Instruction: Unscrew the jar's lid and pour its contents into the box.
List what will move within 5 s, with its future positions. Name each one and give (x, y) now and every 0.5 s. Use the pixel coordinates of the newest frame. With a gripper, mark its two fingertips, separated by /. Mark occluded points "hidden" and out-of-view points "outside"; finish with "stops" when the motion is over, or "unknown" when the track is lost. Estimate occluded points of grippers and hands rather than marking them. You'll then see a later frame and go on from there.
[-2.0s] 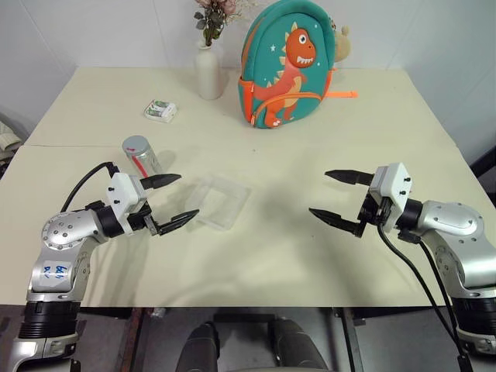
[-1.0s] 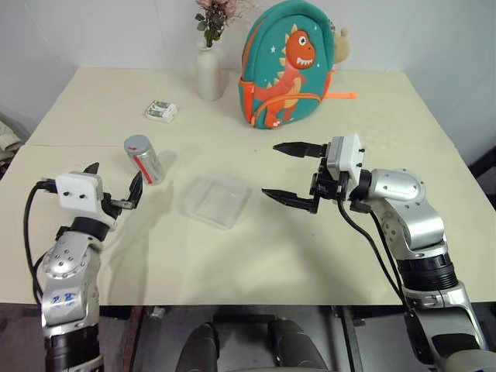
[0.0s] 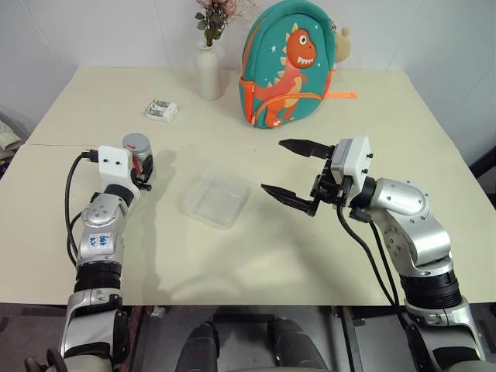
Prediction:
silver jar with red stripe: (139, 161) (189, 162) (228, 170) (239, 171) (240, 170) (243, 174) (246, 192) (244, 193) (242, 195) (245, 192) (245, 190)
gray lid with red mark: (136, 144) (185, 143) (226, 150) (239, 152) (239, 150) (242, 154) (245, 170) (243, 172) (241, 174) (244, 171) (244, 168)
left gripper: (126, 153)/(151, 155) (178, 151)/(201, 163) (219, 157)/(237, 175) (232, 159)/(249, 177) (234, 157)/(253, 173) (236, 160)/(255, 176) (242, 175)/(257, 198) (240, 177)/(255, 200) (238, 179)/(253, 201) (241, 176)/(257, 199) (241, 175)/(257, 197)
right gripper: (278, 143)/(260, 184) (266, 125)/(244, 166) (250, 133)/(226, 166) (244, 134)/(222, 162) (239, 132)/(222, 153) (239, 136)/(225, 158) (233, 153)/(233, 181) (234, 149)/(231, 182) (234, 146)/(229, 183) (229, 146)/(220, 184) (243, 148)/(236, 184)

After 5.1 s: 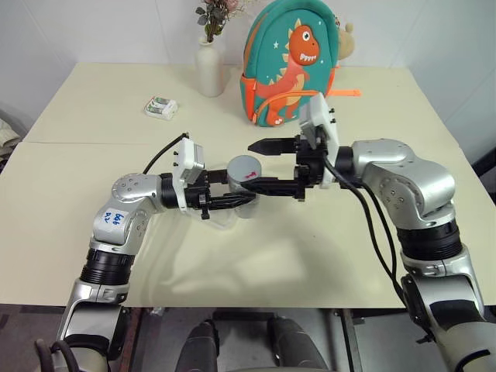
right gripper: (247, 148)/(240, 184) (274, 149)/(268, 184) (264, 143)/(258, 180) (260, 139)/(252, 176) (257, 136)/(246, 172) (253, 138)/(246, 176) (241, 143)/(233, 181) (244, 146)/(235, 181) (259, 147)/(250, 180) (267, 152)/(261, 183) (257, 157)/(255, 191)

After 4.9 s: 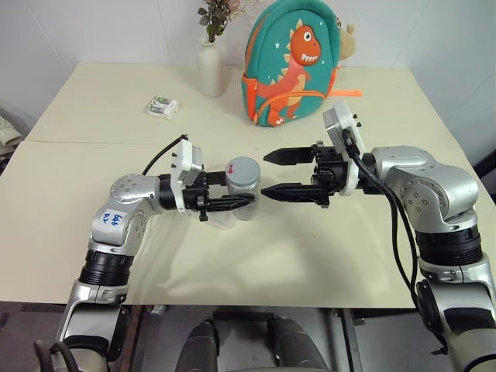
silver jar with red stripe: (244, 191) (244, 191) (243, 191) (242, 191) (243, 196) (240, 191) (232, 176) (205, 158) (173, 152) (172, 125) (197, 135)
gray lid with red mark: (243, 170) (243, 170) (242, 166) (240, 158) (273, 135) (333, 190) (333, 206) stops
left gripper: (240, 176)/(255, 198) (240, 176)/(255, 198) (240, 175)/(255, 197) (238, 174)/(253, 195) (239, 182)/(253, 204) (236, 177)/(251, 199) (226, 162)/(244, 184) (197, 146)/(218, 164) (167, 141)/(187, 155) (170, 120)/(184, 116) (199, 135)/(212, 133)
right gripper: (263, 158)/(260, 191) (236, 155)/(233, 191) (233, 155)/(228, 187) (233, 150)/(226, 171) (267, 124)/(257, 148) (332, 184)/(318, 196) (334, 175)/(315, 197) (318, 144)/(302, 181) (293, 135)/(282, 179) (290, 133)/(276, 174) (291, 125)/(273, 161)

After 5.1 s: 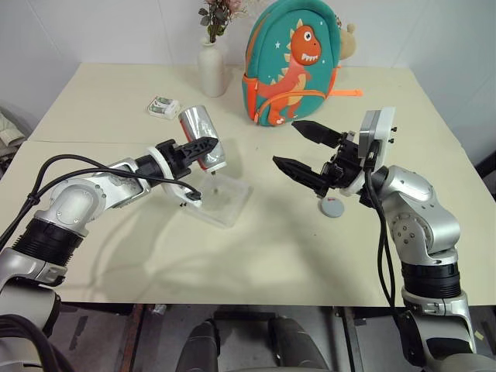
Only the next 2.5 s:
silver jar with red stripe: (203, 139) (174, 129) (140, 137) (128, 155) (126, 158) (127, 159)
small brown capsule: (213, 173) (221, 220) stops
left gripper: (205, 139)/(219, 140) (170, 127)/(188, 130) (127, 131)/(151, 135) (111, 149)/(140, 152) (97, 164)/(136, 171) (87, 181)/(131, 190)
right gripper: (291, 123)/(272, 158) (295, 122)/(276, 155) (288, 130)/(273, 166) (280, 141)/(268, 180) (281, 150)/(271, 188) (285, 158)/(276, 197)

